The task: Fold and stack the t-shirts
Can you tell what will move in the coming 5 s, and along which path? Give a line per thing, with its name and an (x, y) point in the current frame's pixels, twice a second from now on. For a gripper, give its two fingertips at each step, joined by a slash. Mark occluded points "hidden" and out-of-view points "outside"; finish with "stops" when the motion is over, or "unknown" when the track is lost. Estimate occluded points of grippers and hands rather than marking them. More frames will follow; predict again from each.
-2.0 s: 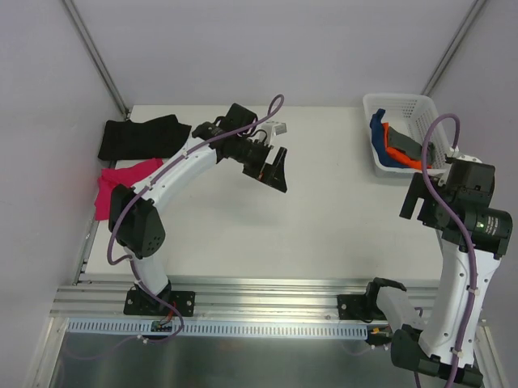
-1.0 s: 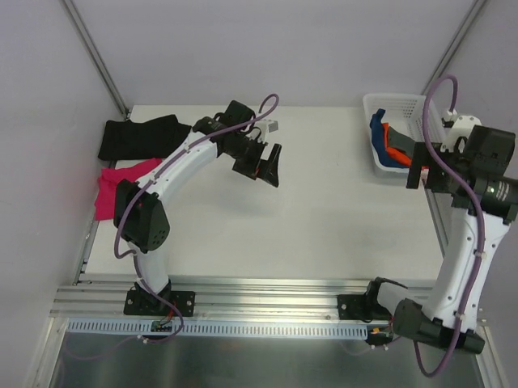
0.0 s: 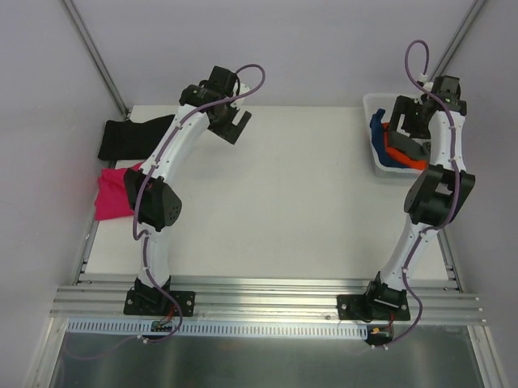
dark gray t-shirt: (410, 145) (410, 145) (409, 144) (413, 125) (330, 110) (274, 126) (280, 175) (283, 200) stops
robot's left gripper: (207, 126)/(231, 141) (215, 115)/(240, 131) (212, 114)/(237, 131) (201, 123)/(226, 137) (167, 132)/(195, 140) (133, 72)/(168, 72) (138, 87)/(171, 93) (127, 80)/(162, 85) stops
robot's right gripper: (388, 131)/(411, 136) (400, 148)/(421, 156) (400, 150)/(400, 150) (418, 103)/(419, 103) (335, 78)/(335, 78) (312, 110)/(334, 109) (280, 139)/(301, 134) (253, 184)/(267, 172) (258, 199)/(267, 187) (258, 202)/(265, 191) (269, 188)/(269, 188)

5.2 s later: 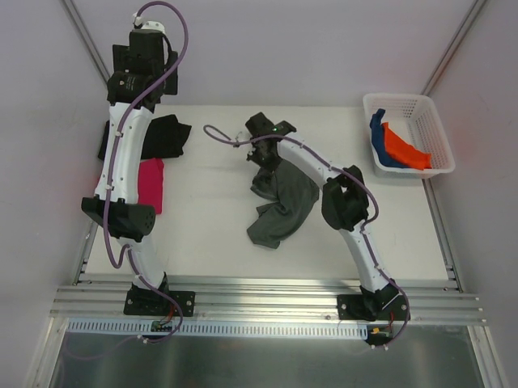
dark gray t-shirt: (285, 200) (275, 156) (286, 121) (311, 126) (272, 137) (242, 169) (242, 169) (242, 169) (242, 169) (242, 169) (247, 168)
robot's left gripper: (124, 80)/(161, 84) (113, 74)/(150, 75) (117, 75)/(153, 76) (116, 76)/(152, 76) (113, 75)/(149, 75) (117, 77)/(153, 79) (125, 100)/(159, 107) (125, 111)/(158, 120) (126, 111)/(159, 121) (127, 111)/(160, 120) (131, 111)/(164, 120)
robot's right gripper: (272, 171)/(272, 171) (275, 57)/(275, 57) (326, 5)/(326, 5) (343, 58)/(343, 58) (216, 115)/(234, 92) (297, 119)/(316, 112) (299, 124)/(315, 128) (298, 122)/(312, 128) (301, 124)/(315, 130) (304, 129)/(305, 130) (307, 124)/(307, 124)

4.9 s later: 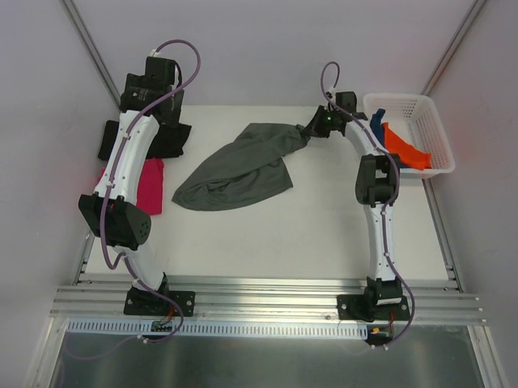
dark gray t-shirt: (241, 170) (286, 157) (296, 201) (299, 204) (299, 205) (299, 205) (299, 205) (299, 202) (299, 196) (306, 177) (289, 174)
robot's left gripper: (129, 111)/(162, 120) (135, 109)/(169, 116) (129, 106)/(165, 109) (128, 107)/(163, 112) (139, 146)/(171, 152) (144, 140)/(177, 148) (144, 141)/(177, 148) (145, 140)/(178, 147) (154, 141)/(186, 149) (196, 153)/(223, 159) (163, 130)/(195, 134)
robot's right gripper: (302, 133)/(302, 133) (295, 109)/(295, 109) (305, 136)/(305, 136) (313, 152)/(325, 153) (263, 181)/(269, 176) (268, 188)/(273, 184) (267, 190)/(273, 185) (274, 184)/(274, 184) (294, 143)/(294, 143) (340, 86)/(340, 86) (292, 89)/(292, 89)

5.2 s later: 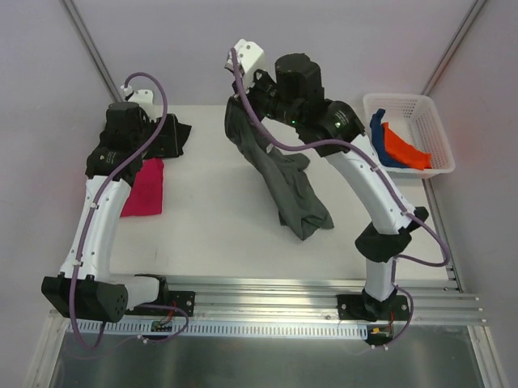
dark gray t-shirt: (281, 172) (267, 168) (266, 180) (265, 186) stops
robot's left gripper: (139, 140)/(173, 141) (146, 145)/(178, 145) (177, 159)/(204, 158) (204, 203)/(226, 213) (232, 200)/(242, 223) (244, 208)/(252, 229) (248, 230)/(255, 248) (247, 240)/(254, 256) (249, 230)/(257, 248) (249, 232)/(256, 249) (251, 238)/(255, 247)
robot's right gripper: (233, 97)/(233, 97) (355, 52)/(355, 52) (324, 150)/(324, 150) (331, 133)/(331, 133) (330, 131)/(330, 131) (330, 131)/(330, 131) (330, 135)/(330, 135) stops

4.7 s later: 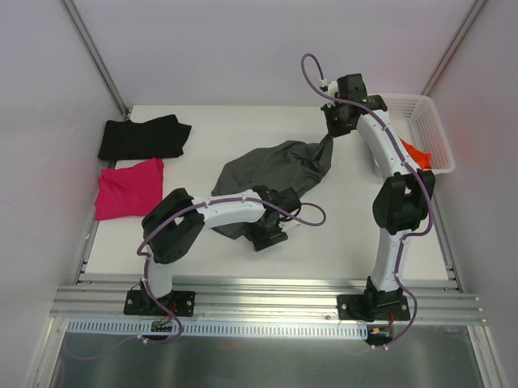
dark gray t-shirt: (265, 186) (265, 186) (264, 183) (257, 167) (276, 149) (280, 145) (286, 149) (296, 168) (278, 173) (282, 178) (294, 213)
robot's left gripper: (249, 233)/(256, 249) (252, 240)/(254, 245) (240, 218)/(241, 219) (202, 136)/(202, 137) (161, 119)/(162, 119) (144, 105)/(145, 106) (126, 92)/(128, 92) (118, 91)/(120, 92) (130, 94)/(131, 95) (93, 129)/(94, 130) (163, 100)/(164, 101)
robot's right gripper: (330, 136)/(330, 136) (330, 136)/(330, 136) (331, 134)/(331, 134) (353, 106)/(353, 106) (410, 91)/(410, 91) (412, 91)/(412, 91) (439, 80)/(439, 80) (504, 95)/(504, 95) (453, 100)/(453, 100) (489, 194)/(489, 194) (479, 142)/(479, 142)

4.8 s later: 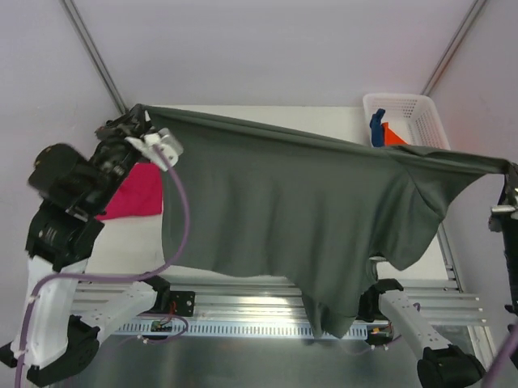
dark gray t-shirt: (303, 210) (275, 220) (272, 189) (271, 180) (281, 167) (294, 167) (307, 188) (298, 195) (289, 186) (282, 175) (295, 170)
robot's left gripper: (139, 104)/(140, 105) (189, 126)/(189, 127) (194, 124)/(195, 125) (195, 120)/(195, 120) (189, 102)/(190, 103) (193, 113)/(194, 114) (164, 126)/(165, 127) (178, 123)/(179, 124) (197, 130)/(197, 130) (196, 120)/(196, 120) (176, 124)/(177, 125)
robot's right gripper: (512, 160)/(512, 160) (373, 139)/(373, 139) (347, 124)/(347, 124) (342, 126)/(342, 126) (375, 94)/(375, 94) (397, 138)/(397, 138) (455, 173)/(455, 173) (436, 116)/(436, 116) (390, 105)/(390, 105) (370, 111)/(370, 111) (413, 127)/(413, 127)

